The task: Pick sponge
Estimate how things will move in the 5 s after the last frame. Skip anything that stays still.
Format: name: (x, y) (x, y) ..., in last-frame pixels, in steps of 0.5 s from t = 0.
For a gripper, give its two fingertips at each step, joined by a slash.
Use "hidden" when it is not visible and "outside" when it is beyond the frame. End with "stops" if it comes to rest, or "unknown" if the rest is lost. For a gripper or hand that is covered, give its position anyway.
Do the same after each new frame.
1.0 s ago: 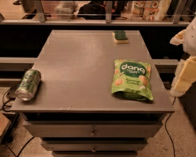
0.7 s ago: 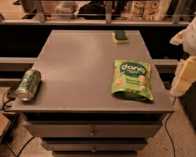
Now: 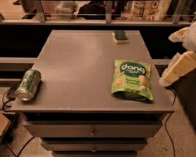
robot gripper: (162, 83)/(170, 38) (147, 75)/(162, 37) (132, 67)/(154, 36) (125, 57)/(148, 34) (123, 53)/(146, 32) (118, 48)/(141, 30) (116, 46)/(138, 30) (111, 43)/(132, 31) (107, 41)/(127, 31) (108, 41)/(126, 31) (108, 40)/(124, 32)

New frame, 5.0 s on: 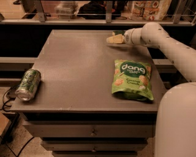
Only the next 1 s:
green and yellow sponge: (120, 37) (120, 35) (119, 31)
robot gripper: (108, 40)/(124, 32) (114, 38)/(119, 32) (115, 34)/(119, 28)

